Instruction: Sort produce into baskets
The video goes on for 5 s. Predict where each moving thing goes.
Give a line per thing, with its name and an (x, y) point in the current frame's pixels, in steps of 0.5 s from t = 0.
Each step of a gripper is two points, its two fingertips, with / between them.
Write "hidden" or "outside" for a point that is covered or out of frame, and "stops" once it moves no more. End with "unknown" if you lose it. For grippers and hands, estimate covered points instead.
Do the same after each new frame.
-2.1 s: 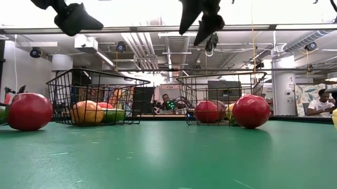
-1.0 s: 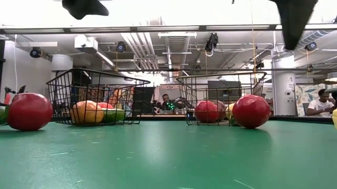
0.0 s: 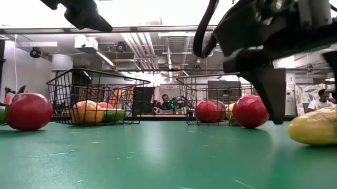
yellow corn cob: (319, 127) (300, 121) (182, 27) (152, 11) (134, 1) (134, 2) (130, 10) (112, 34) (93, 65) (79, 96) (76, 112)
left gripper: (113, 29)/(108, 31) (111, 32)/(107, 33) (117, 10)/(114, 13) (128, 4)/(124, 6) (140, 0)/(134, 2) (144, 0)/(136, 1) (136, 13)/(128, 11) (114, 43)/(109, 40) (93, 72)/(92, 69) (81, 96)/(84, 93) (92, 73)/(89, 73)
right gripper: (278, 124)/(336, 126) (274, 123)/(298, 138) (171, 5)/(158, 7) outside outside outside outside outside outside (176, 0)/(182, 0) (176, 0)/(179, 13)

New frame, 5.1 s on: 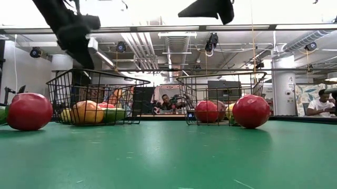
yellow lemon: hidden hidden hidden hidden hidden hidden hidden hidden (298, 81) (274, 82) (245, 83)
left gripper: (94, 69)/(90, 69) (98, 24)/(94, 25) (93, 19)/(90, 22) (95, 20)/(92, 22) (97, 21)/(94, 23) (99, 22)/(96, 24) (99, 22)/(96, 24) (99, 22)/(96, 24) (99, 24)/(95, 26) (98, 27)/(94, 25) (97, 30)/(93, 22)
right gripper: (176, 0)/(178, 15) (187, 39)/(201, 56) (295, 84)/(300, 76) (310, 90)/(313, 85) (325, 95)/(326, 93) (336, 104)/(336, 104) (335, 124)/(336, 125) (336, 129)/(336, 129) (285, 92)/(305, 87) (254, 80)/(274, 75) (231, 78)/(245, 74)

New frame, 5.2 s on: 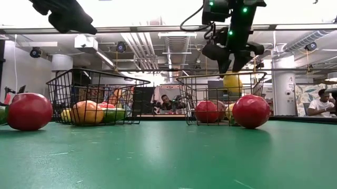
yellow lemon: (233, 83) (234, 98) (235, 112) stops
red apple: (29, 112) (29, 112) (29, 112) (29, 112) (29, 112) (29, 112) (29, 112) (29, 112) (29, 112) (29, 112) (38, 97)
left gripper: (97, 32)/(93, 21) (66, 44)/(66, 37) (36, 57)/(40, 53) (24, 78)/(27, 68) (28, 86)/(31, 79) (22, 94)/(24, 89) (25, 97)/(27, 92) (24, 98)/(27, 93) (27, 95)/(30, 90) (31, 96)/(34, 91) (38, 89)/(41, 86)
right gripper: (222, 77)/(234, 74) (220, 77)/(233, 74) (218, 78)/(232, 73) (216, 77)/(231, 73) (215, 77)/(231, 73) (215, 77)/(231, 73) (215, 77)/(230, 73) (214, 77)/(230, 73) (214, 77)/(229, 73) (213, 77)/(229, 73) (211, 73)/(227, 70)

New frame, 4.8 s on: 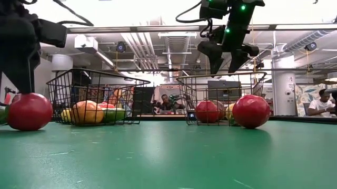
red apple: (29, 112) (50, 76) (71, 39) (91, 3) hidden hidden hidden hidden hidden hidden hidden
left gripper: (28, 103)/(33, 99) (51, 69)/(52, 66) (74, 34)/(71, 33) (97, 0)/(91, 0) outside outside outside outside outside outside outside
right gripper: (213, 77)/(229, 73) (209, 67)/(224, 65) (204, 58)/(218, 56) (199, 48)/(213, 48) outside outside outside outside outside outside outside

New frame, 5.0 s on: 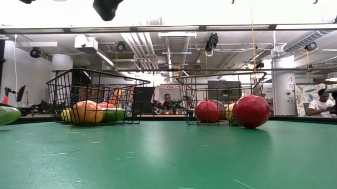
red apple: hidden hidden (234, 76) (235, 107) stops
purple eggplant: hidden hidden hidden hidden hidden hidden hidden hidden hidden (22, 52) (67, 42)
left gripper: outside outside (101, 51)/(90, 19) (47, 70)/(52, 58) (0, 79)/(0, 74) outside outside outside outside (25, 55)/(27, 50) (86, 41)/(83, 40)
right gripper: outside outside (226, 74)/(240, 70) (225, 74)/(240, 72) (221, 73)/(235, 71) (218, 72)/(232, 70) (216, 70)/(229, 69) stops

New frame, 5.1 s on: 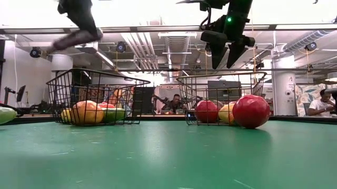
purple eggplant: (76, 39) (82, 66) (86, 88) (81, 97) (75, 105) stops
left gripper: (98, 38)/(94, 38) (98, 63)/(99, 61) (99, 77)/(103, 72) (103, 47)/(105, 39) (107, 17)/(106, 6) (112, 11)/(111, 4) (116, 15)/(116, 3) stops
right gripper: (214, 69)/(229, 68) (214, 69)/(228, 68) (215, 64)/(229, 65) (221, 38)/(236, 50) (227, 12)/(243, 35) (283, 27)/(296, 40) (336, 68)/(336, 58) (336, 108)/(336, 105) outside outside (336, 105)/(336, 105)

